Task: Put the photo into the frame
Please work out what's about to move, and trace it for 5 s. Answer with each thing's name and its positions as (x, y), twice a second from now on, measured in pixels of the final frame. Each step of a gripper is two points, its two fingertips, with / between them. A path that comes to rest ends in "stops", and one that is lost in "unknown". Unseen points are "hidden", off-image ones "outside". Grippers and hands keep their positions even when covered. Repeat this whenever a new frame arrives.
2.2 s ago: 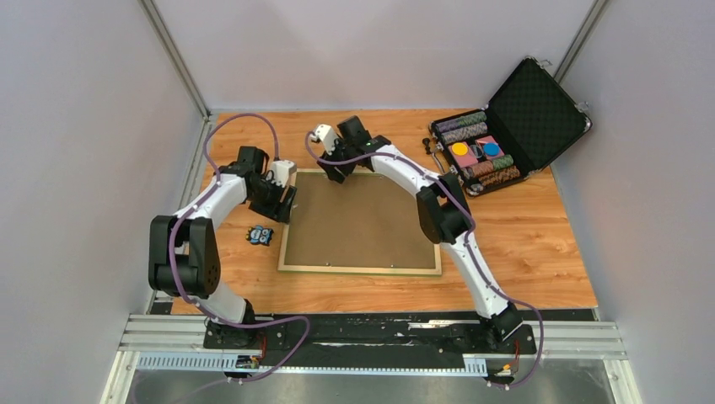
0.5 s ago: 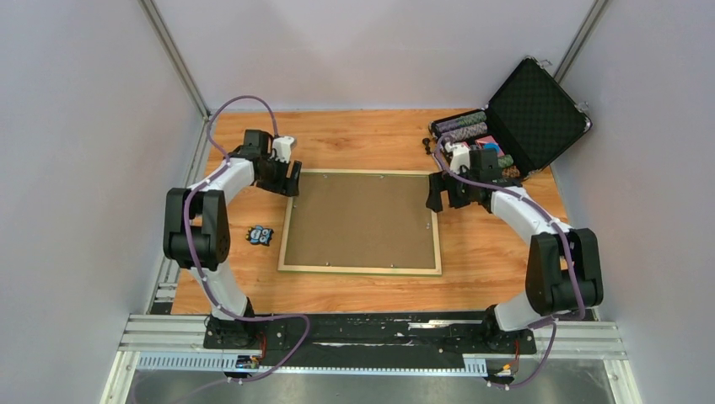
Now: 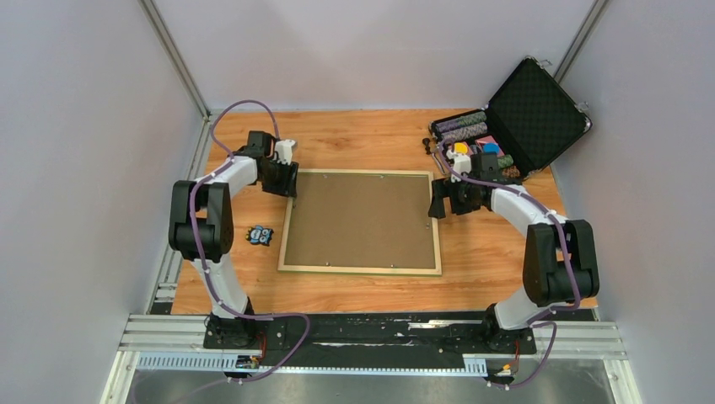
robot's right gripper: (429, 214)/(452, 209) (429, 223)/(450, 219) (424, 226)/(443, 222) (425, 226)/(440, 221) stops

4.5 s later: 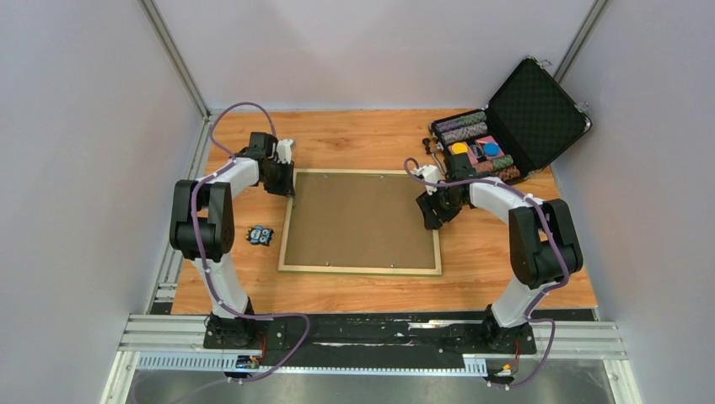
green wooden picture frame: (361, 221) (361, 221) (361, 221) (362, 221) (362, 221) (362, 221) (361, 220) (360, 217) (359, 211) (361, 197) (364, 186)
robot's left gripper: (291, 195)/(295, 195) (291, 195)/(295, 195) (291, 195)/(295, 195) (286, 195)/(299, 197) (274, 186)/(299, 190) (268, 188)/(293, 193) (266, 187)/(291, 194) (264, 187)/(289, 196) (265, 178)/(288, 198) (282, 183)/(296, 215) (305, 189)/(309, 224)
robot's right gripper: (426, 227)/(436, 218) (428, 225)/(436, 219) (430, 225)/(436, 218) (425, 214)/(441, 198) (399, 255)/(407, 232) (388, 277)/(391, 255) (386, 275)/(388, 260) (384, 270)/(385, 266) (379, 260)/(380, 256) (375, 234)/(376, 231) (378, 212)/(379, 209)

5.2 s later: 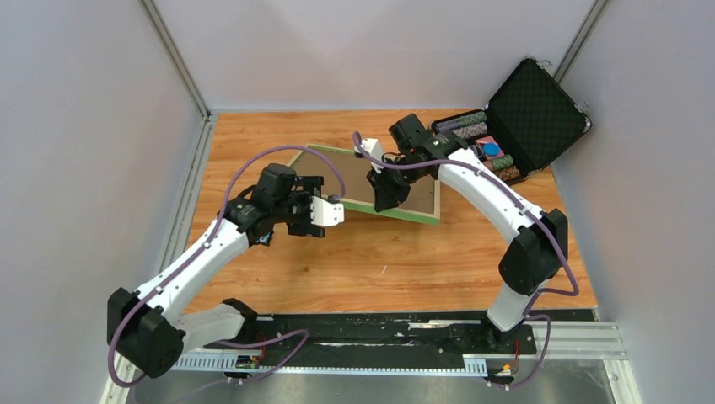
green wooden picture frame: (364, 183) (365, 181) (365, 180) (363, 181) (361, 183) (358, 184) (357, 183) (356, 182) (356, 182) (357, 177) (365, 163)
robot's left gripper: (313, 187)/(315, 220) (318, 187)/(318, 202) (318, 187)/(318, 195) (316, 182)/(316, 191) (314, 185)/(313, 194) (312, 187)/(311, 196) (311, 187)/(310, 196) (310, 182)/(310, 191) (309, 165)/(308, 201) (272, 133)/(286, 170) (245, 140)/(268, 171)
robot's right gripper: (378, 208)/(379, 205) (380, 206)/(381, 203) (380, 202)/(385, 193) (393, 188)/(408, 162) (385, 204)/(395, 170) (384, 201)/(392, 168) (382, 203)/(389, 176) (384, 195)/(385, 188) (385, 192)/(386, 184) (373, 178)/(376, 170) (382, 148)/(387, 143)

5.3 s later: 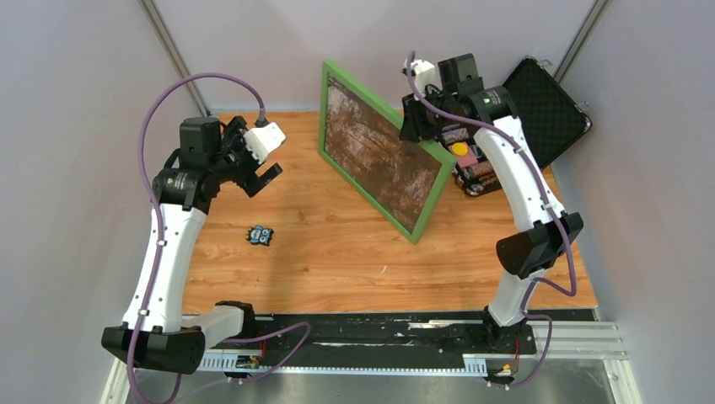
green wooden picture frame: (378, 153) (392, 152) (379, 170) (370, 183) (365, 192) (364, 196) (365, 198) stops
robot's left gripper: (246, 144)/(269, 174) (252, 155)/(274, 183) (256, 158)/(277, 186) (260, 160)/(280, 188) (262, 162)/(282, 189) (265, 168)/(283, 195) (266, 169)/(287, 193) (262, 178)/(287, 194) (269, 189)/(293, 200) (274, 192)/(298, 200) (279, 191)/(303, 199)
robot's right gripper: (402, 137)/(407, 134) (423, 134)/(427, 134) (422, 159)/(425, 161) (414, 182)/(416, 184) (411, 196)/(414, 200) (407, 200)/(414, 207) (407, 203)/(418, 210) (410, 206)/(423, 213) (413, 208)/(429, 213) (418, 208)/(436, 212) (416, 213)/(434, 216)

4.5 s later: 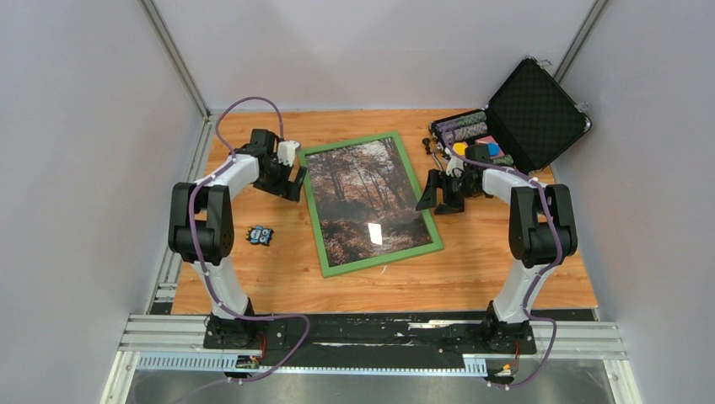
robot's left gripper: (274, 192)/(298, 200) (279, 191)/(303, 198) (278, 183)/(303, 190) (275, 178)/(300, 186) (259, 158)/(288, 164) (246, 162)/(276, 165) (227, 151)/(261, 154) (214, 161)/(251, 164) (212, 183)/(249, 183) (218, 187)/(253, 187) (217, 186)/(253, 187)
robot's right gripper: (418, 208)/(436, 212) (416, 213)/(434, 216) (405, 225)/(422, 225) (400, 230)/(419, 226) (406, 207)/(430, 198) (425, 177)/(454, 173) (461, 160)/(494, 161) (469, 172)/(504, 172) (465, 190)/(499, 187) (467, 188)/(502, 183) (468, 187)/(503, 183)

